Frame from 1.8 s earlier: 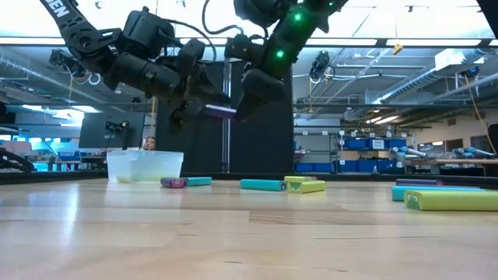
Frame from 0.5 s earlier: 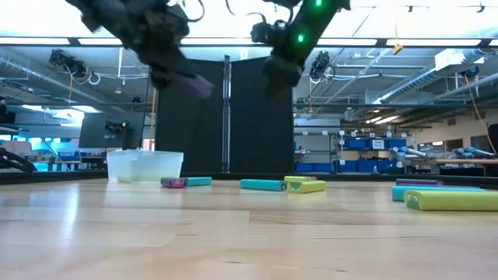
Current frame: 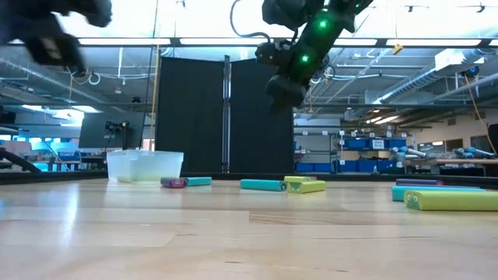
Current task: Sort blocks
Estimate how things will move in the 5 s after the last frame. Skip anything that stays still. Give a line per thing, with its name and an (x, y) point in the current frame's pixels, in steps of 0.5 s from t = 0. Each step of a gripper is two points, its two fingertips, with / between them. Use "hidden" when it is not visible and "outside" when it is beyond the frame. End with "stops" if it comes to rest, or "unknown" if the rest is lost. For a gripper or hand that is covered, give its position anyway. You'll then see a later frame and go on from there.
robot's left gripper: outside outside outside outside outside (46, 78)/(46, 77) (162, 54)/(162, 54) (197, 48)/(197, 48) (217, 61)/(217, 60) (209, 67)/(208, 67) (193, 71)/(193, 71)
robot's right gripper: (271, 117)/(275, 111) (271, 117)/(275, 111) (271, 117)/(275, 111) (271, 117)/(275, 111) (273, 117)/(276, 113) (284, 141)/(284, 141) (291, 144)/(292, 143) (259, 130)/(259, 130) (255, 125)/(259, 131) (250, 147)/(260, 153) (261, 164)/(271, 167)

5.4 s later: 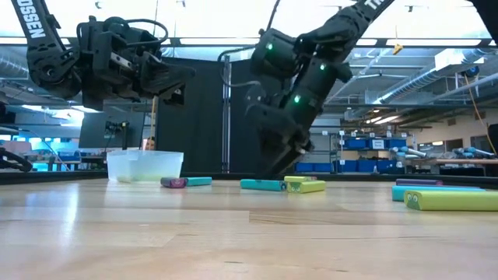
teal block: (263, 185) (270, 180) (317, 109) hidden hidden hidden hidden hidden hidden hidden hidden
purple block: (419, 184) (419, 184) (419, 184) (419, 184) (419, 184) (419, 184) (419, 184) (419, 184) (419, 184) (412, 181) (381, 161)
robot's right gripper: (258, 177)/(268, 179) (261, 188)/(268, 189) (292, 105)/(296, 111) outside outside outside outside outside (403, 132)/(415, 133) (400, 173)/(412, 171) (402, 188)/(409, 187)

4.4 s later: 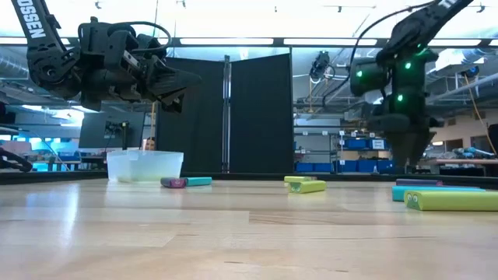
purple block: (419, 184) (387, 165) (356, 146) (279, 84) (264, 60) (265, 60) (262, 56) (232, 43) (149, 31) (20, 20) hidden
robot's left gripper: (200, 79)/(199, 78) (200, 79)/(199, 78) (204, 83)/(203, 82) (221, 74)/(219, 68) (257, 72)/(255, 58) (277, 69)/(275, 56) (275, 67)/(274, 59) (262, 54)/(258, 45) (167, 39)/(156, 23) outside outside
robot's right gripper: (402, 169)/(415, 166) (403, 189)/(412, 187) (344, 149)/(348, 151) (266, 62)/(268, 68) (258, 40)/(260, 47) (259, 42)/(260, 48) (260, 46)/(262, 53) (277, 25)/(282, 38) (273, 57)/(273, 58) (266, 83)/(266, 84) (261, 73)/(261, 73)

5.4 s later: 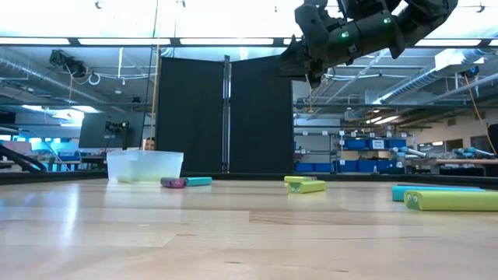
yellow block: (307, 187) (307, 187) (307, 187) (307, 187) (307, 187) (306, 187) (303, 187) (298, 180) (291, 170) (290, 145) (303, 138)
robot's left gripper: outside outside (14, 44)/(13, 43) (145, 60)/(145, 60) (153, 66)/(153, 66) (159, 75)/(158, 74) (182, 101)/(181, 100) (190, 104)/(190, 104) (193, 107)/(193, 106) (194, 107)/(194, 107) (198, 112)/(198, 111)
robot's right gripper: (261, 74)/(262, 74) (262, 73)/(262, 74) (289, 87)/(289, 88) (317, 142)/(314, 142) (326, 175)/(307, 171) (327, 185)/(309, 181) (330, 191)/(315, 188) (327, 189)/(319, 188) (318, 188)/(314, 185) (310, 158)/(309, 155) (320, 153)/(320, 152)

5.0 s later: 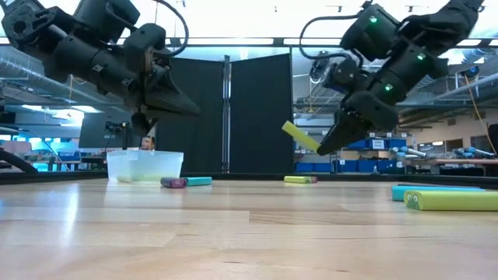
yellow block: (303, 138) (307, 135) (303, 129) (302, 127) (301, 126) (301, 125) (300, 124) (300, 124) (300, 124) (297, 117) (293, 107)
robot's left gripper: (198, 112)/(198, 111) (216, 118)/(218, 114) (241, 96)/(242, 92) (240, 98)/(241, 94) (241, 94)/(242, 90) (242, 89)/(243, 85) (242, 92)/(242, 91) (241, 94)/(243, 88) (240, 98)/(244, 85) (239, 105)/(244, 87) (252, 88)/(256, 67)
robot's right gripper: (320, 153)/(320, 152) (321, 150)/(322, 149) (316, 144)/(317, 143) (315, 143)/(316, 142) (315, 143)/(316, 142) (315, 142)/(316, 141) (315, 142)/(316, 141) (315, 142)/(316, 141) (315, 141)/(316, 141) (310, 135)/(310, 135) (305, 126)/(306, 127)

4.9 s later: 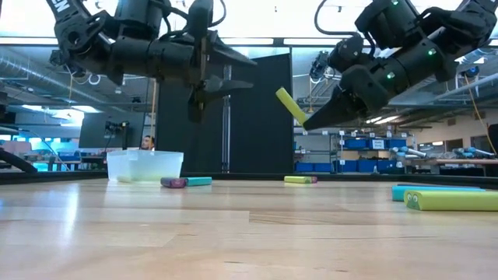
yellow block: (293, 107) (293, 108) (299, 121) (302, 127) (303, 129) (303, 130) (303, 132) (289, 118) (249, 103) (186, 120) (150, 142)
robot's left gripper: (251, 86)/(255, 65) (253, 99)/(259, 81) (279, 113)/(286, 95) (291, 128)/(300, 110) (290, 127)/(299, 109) (291, 125)/(297, 113) (290, 127)/(293, 120) (284, 113)/(286, 108) (232, 94)/(234, 92) (159, 115)/(161, 115) (137, 129)/(140, 129)
robot's right gripper: (306, 127)/(306, 128) (306, 127)/(307, 128) (315, 141)/(315, 140) (316, 143)/(317, 142) (318, 146)/(319, 144) (318, 146)/(319, 144) (317, 145)/(318, 142) (318, 114)/(319, 112) stops

